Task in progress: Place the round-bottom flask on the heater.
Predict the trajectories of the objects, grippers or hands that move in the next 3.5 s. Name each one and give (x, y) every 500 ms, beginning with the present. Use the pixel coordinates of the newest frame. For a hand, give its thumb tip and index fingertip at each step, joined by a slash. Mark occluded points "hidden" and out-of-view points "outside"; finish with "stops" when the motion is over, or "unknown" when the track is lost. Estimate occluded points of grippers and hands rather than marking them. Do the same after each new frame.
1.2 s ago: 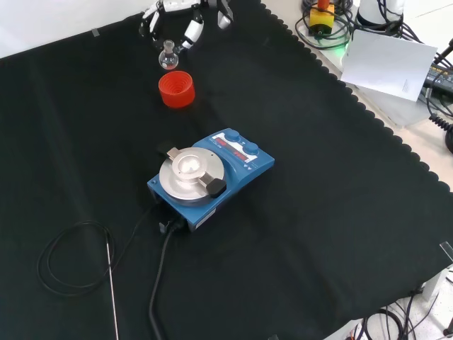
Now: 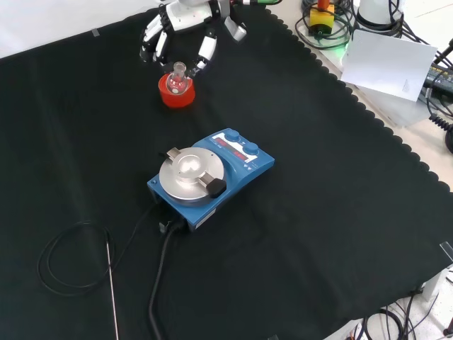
clear round-bottom flask: (178, 79) (176, 93) (182, 120) (187, 140) (191, 152) (190, 155) (190, 158) (189, 160)
white robot hand: (188, 74)/(171, 70) (187, 87)/(170, 84) (193, 115)/(175, 112) (199, 134)/(179, 132) (204, 144)/(183, 144) (203, 146)/(176, 147) (202, 148)/(169, 149) (201, 149)/(163, 152)

